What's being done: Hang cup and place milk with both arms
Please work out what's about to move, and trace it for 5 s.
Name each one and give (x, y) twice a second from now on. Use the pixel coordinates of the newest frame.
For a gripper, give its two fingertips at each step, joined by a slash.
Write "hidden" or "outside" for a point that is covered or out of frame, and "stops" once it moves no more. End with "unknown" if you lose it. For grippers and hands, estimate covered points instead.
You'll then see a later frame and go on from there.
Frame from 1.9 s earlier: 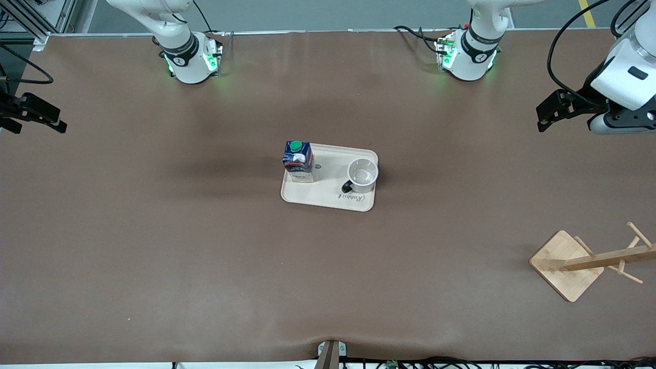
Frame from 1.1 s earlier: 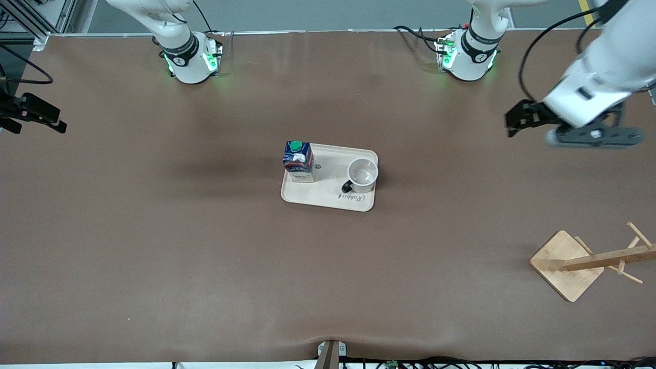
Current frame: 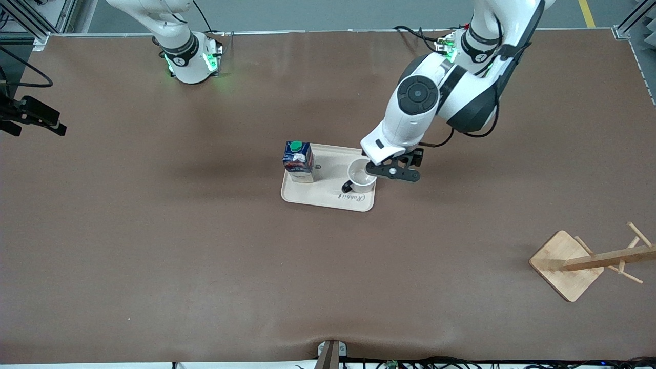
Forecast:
white mug with smiley face: (361, 175) (361, 175) (360, 176) (357, 177) (369, 176) (456, 169) (535, 167) (605, 164) (628, 177) (630, 191) (632, 202)
robot's left gripper: (372, 159)/(403, 165) (365, 169)/(393, 176) (366, 173)/(381, 178) (370, 180)/(372, 180) (385, 174)/(387, 175) (479, 167)/(481, 167) (580, 168)/(582, 168) (630, 163)/(633, 164) outside outside outside
robot's right gripper: (21, 132)/(63, 132) (20, 133)/(62, 133) (21, 136)/(63, 136) (20, 136)/(62, 136) (34, 145)/(74, 145) (89, 152)/(126, 149) (166, 132)/(200, 137) (246, 121)/(278, 125) (280, 130)/(310, 133) (287, 138)/(317, 141) (291, 143)/(319, 144)

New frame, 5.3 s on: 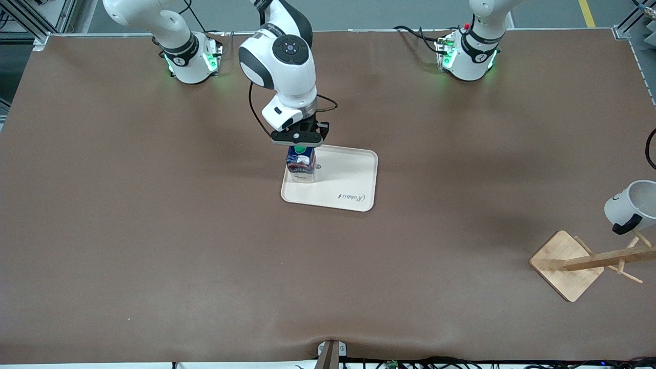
white mug with smiley face: (632, 206) (637, 214) (628, 225) (619, 230) (615, 237) (616, 235) (616, 234) (617, 233) (617, 233) (615, 237) (614, 237)
blue milk carton: (300, 162) (299, 162) (301, 163) (300, 164) (301, 165) (302, 166) (302, 166) (298, 166) (264, 161) (204, 166) (148, 170)
robot's left gripper: outside outside outside (625, 213)/outside (583, 183)/(621, 178) (559, 182)/(594, 171) (569, 180)/(605, 171) (579, 149)/(621, 140) (560, 130)/(604, 122) (572, 108)/(618, 99) (584, 96)/(631, 87)
robot's right gripper: (296, 145)/(314, 146) (301, 142)/(302, 142) (292, 141)/(309, 143) (272, 144)/(304, 149) (282, 156)/(312, 160) (278, 157)/(309, 158) (287, 159)/(317, 158) (289, 162)/(310, 160) (255, 155)/(278, 157) (184, 163)/(204, 168) (120, 165)/(138, 169)

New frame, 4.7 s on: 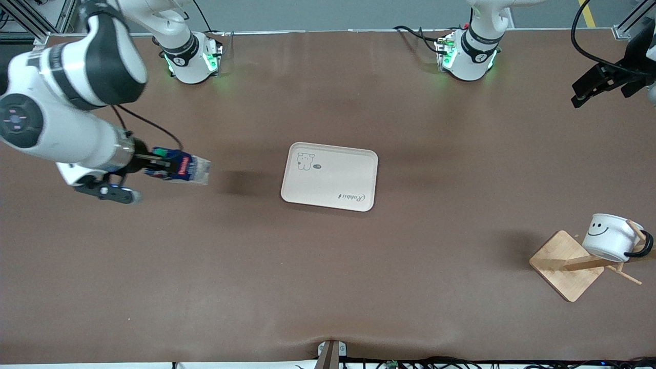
blue milk carton: (179, 167) (134, 171) stops
robot's left gripper: (576, 104)/(622, 94) (582, 97)/(629, 89) (574, 105)/(620, 97) (569, 106)/(614, 99) (566, 111)/(612, 105) stops
robot's right gripper: (155, 164)/(175, 169) (110, 168)/(127, 172) (108, 168)/(124, 173) (109, 164)/(131, 170) (108, 160)/(135, 168) (83, 151)/(114, 159) (37, 131)/(78, 137) (14, 110)/(60, 116) (12, 98)/(57, 103) (9, 101)/(53, 105) (11, 107)/(55, 112)

